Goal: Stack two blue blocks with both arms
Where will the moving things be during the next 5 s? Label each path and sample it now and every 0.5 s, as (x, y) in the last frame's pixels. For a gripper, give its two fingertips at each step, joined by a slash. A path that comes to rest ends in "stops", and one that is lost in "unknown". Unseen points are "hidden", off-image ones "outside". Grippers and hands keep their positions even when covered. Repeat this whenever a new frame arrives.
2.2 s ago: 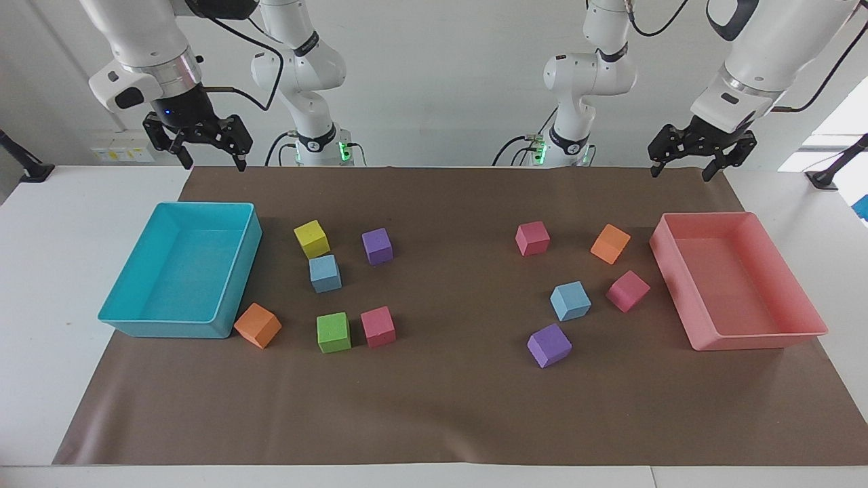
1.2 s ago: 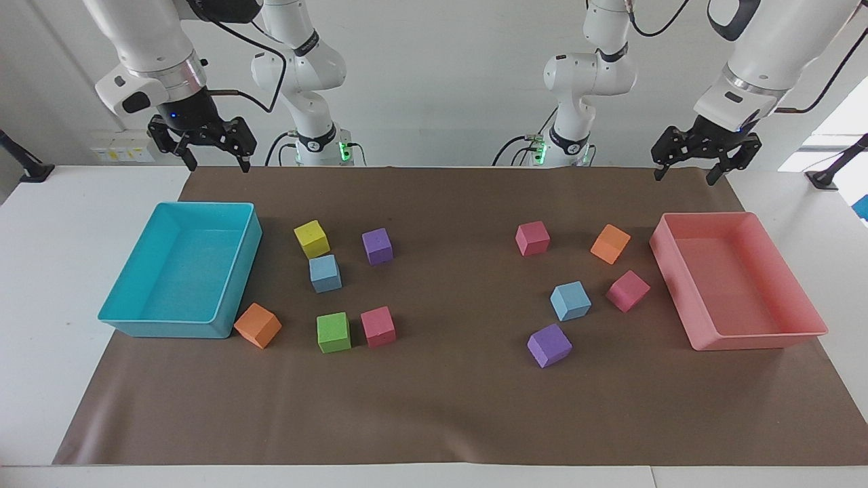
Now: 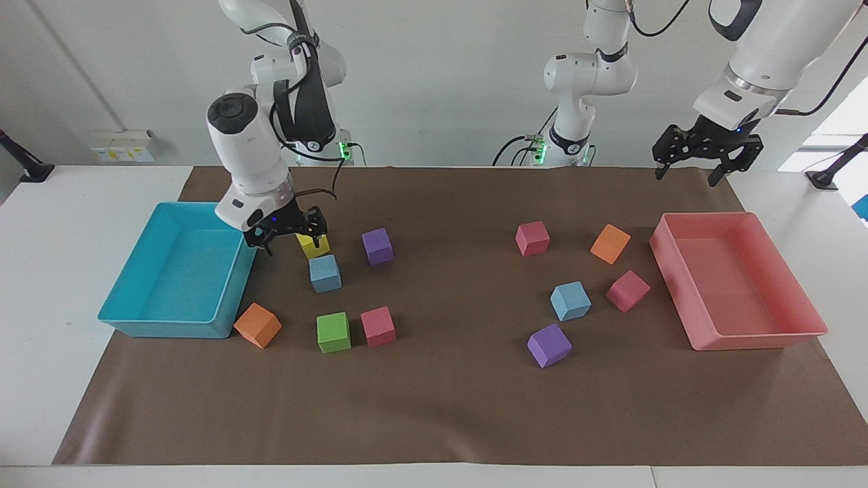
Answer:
blue block: (324, 274) (324, 274) (324, 274) (325, 274) (325, 274) (325, 274) (314, 257) (324, 248) (373, 260) (432, 276) (465, 287)
robot's right gripper: (276, 259)/(318, 252) (305, 281)/(342, 269) (310, 281)/(344, 268) (313, 283)/(339, 273) (316, 283)/(337, 275) (316, 283)/(337, 275) (303, 260)/(326, 251) (303, 253)/(327, 247) (360, 265)/(385, 260) (426, 286)/(450, 283) (455, 294)/(477, 293)

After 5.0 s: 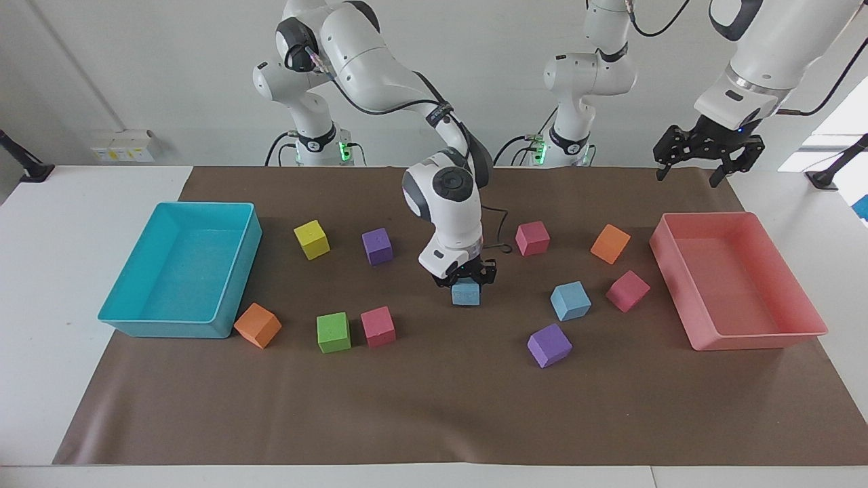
robot's left gripper: (663, 177)/(713, 183) (664, 177)/(713, 183) (664, 177)/(713, 183) (664, 177)/(713, 183) (664, 177)/(713, 183) (664, 177)/(713, 183) (664, 178)/(714, 183) (665, 179)/(715, 184) (656, 201)/(705, 205) (630, 248)/(676, 250) (573, 294)/(613, 293)
robot's right gripper: (455, 294)/(478, 293) (447, 293)/(469, 292) (444, 291)/(466, 288) (443, 290)/(465, 287) (442, 289)/(464, 286) (436, 288)/(470, 284) (433, 276)/(472, 271) (410, 247)/(451, 240) (380, 275)/(414, 258) (402, 279)/(415, 268) (415, 275)/(415, 275)

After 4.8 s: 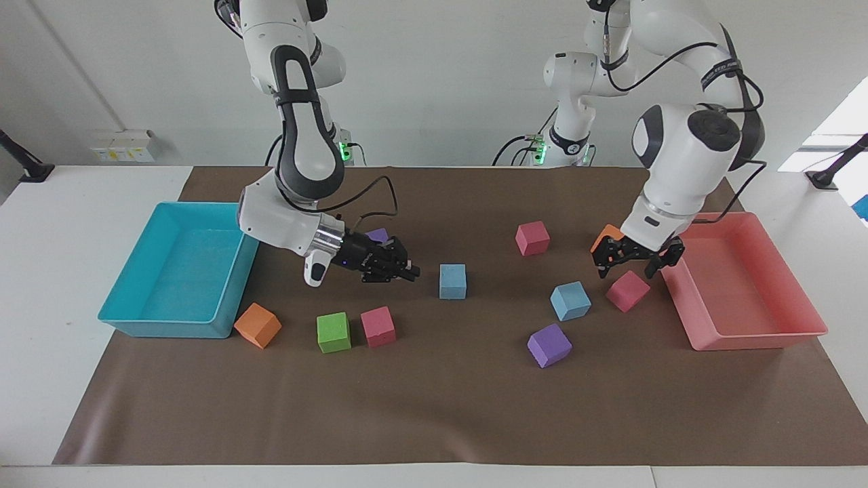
blue block: (570, 301) (570, 301) (570, 301) (570, 301) (570, 301) (570, 301) (570, 301) (571, 300) (575, 287) (571, 275) (529, 263)
robot's left gripper: (603, 277)/(646, 277) (568, 299)/(607, 298) (559, 302)/(597, 300) (556, 301)/(593, 299) (556, 301)/(592, 298) (556, 301)/(592, 297) (560, 302)/(582, 299) (559, 301)/(579, 299) (565, 285)/(587, 283) (551, 268)/(574, 267) (501, 258)/(524, 257)

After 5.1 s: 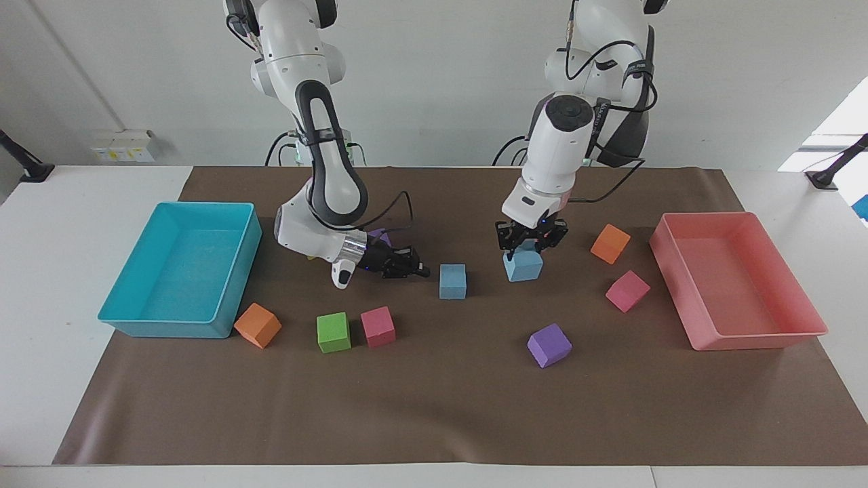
blue block: (522, 262) (483, 263) (456, 266) stops
robot's left gripper: (495, 257)/(518, 256) (471, 261)/(493, 260) (444, 264)/(466, 264) (444, 268)/(466, 267) (441, 266)/(463, 266) (441, 265)/(462, 265) (441, 265)/(463, 265) (441, 265)/(463, 265) (439, 264)/(466, 264) (432, 263)/(471, 263) (439, 262)/(478, 263)

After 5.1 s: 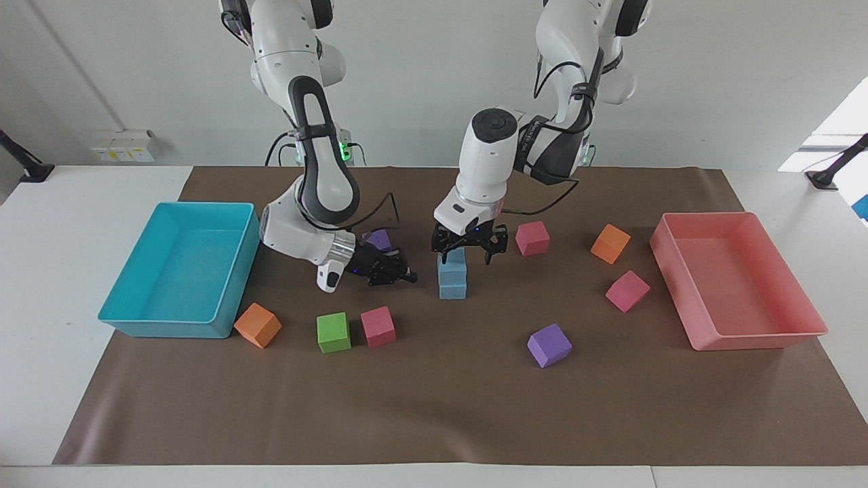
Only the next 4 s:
robot's left gripper: (446, 262)/(486, 263) (466, 264)/(505, 263) (520, 243)/(562, 245) (597, 239)/(644, 242) (671, 213)/(721, 214) (663, 187)/(712, 189) (660, 180)/(710, 183) stops
robot's right gripper: (416, 280)/(416, 280) (378, 289)/(389, 280) (333, 287)/(369, 271) (287, 289)/(330, 282) (224, 252)/(268, 253) (208, 221)/(252, 223) (187, 195)/(236, 198) (172, 190)/(220, 195) (178, 168)/(225, 173)

